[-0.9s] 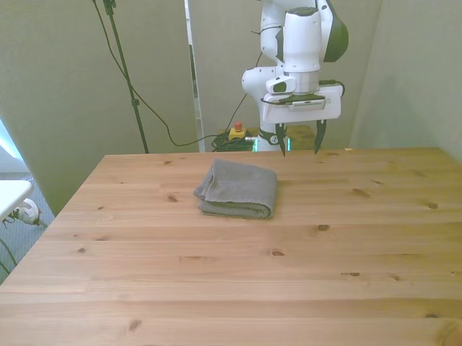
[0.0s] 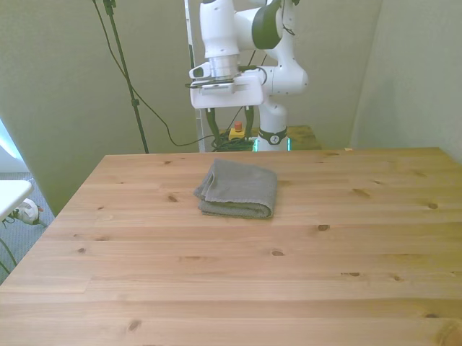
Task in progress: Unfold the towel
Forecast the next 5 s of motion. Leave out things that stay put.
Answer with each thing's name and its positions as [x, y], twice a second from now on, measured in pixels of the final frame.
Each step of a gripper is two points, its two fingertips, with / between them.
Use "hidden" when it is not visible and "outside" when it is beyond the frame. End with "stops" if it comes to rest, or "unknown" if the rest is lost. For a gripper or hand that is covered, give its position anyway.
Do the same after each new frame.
gray towel: [238, 190] [238, 190] [238, 190] [238, 190] [239, 190] [240, 190] [240, 189] [246, 187] [267, 190] [280, 194] [283, 196]
gripper: [221, 139]/[247, 138] [199, 161]/[223, 159] [202, 169]/[226, 166] [205, 172]/[230, 168] [212, 172]/[228, 169] [215, 170]/[224, 169] [219, 163]/[220, 163] [242, 146]/[242, 146] [304, 149]/[304, 149] [329, 153]/[329, 153] [322, 158]/[328, 156]

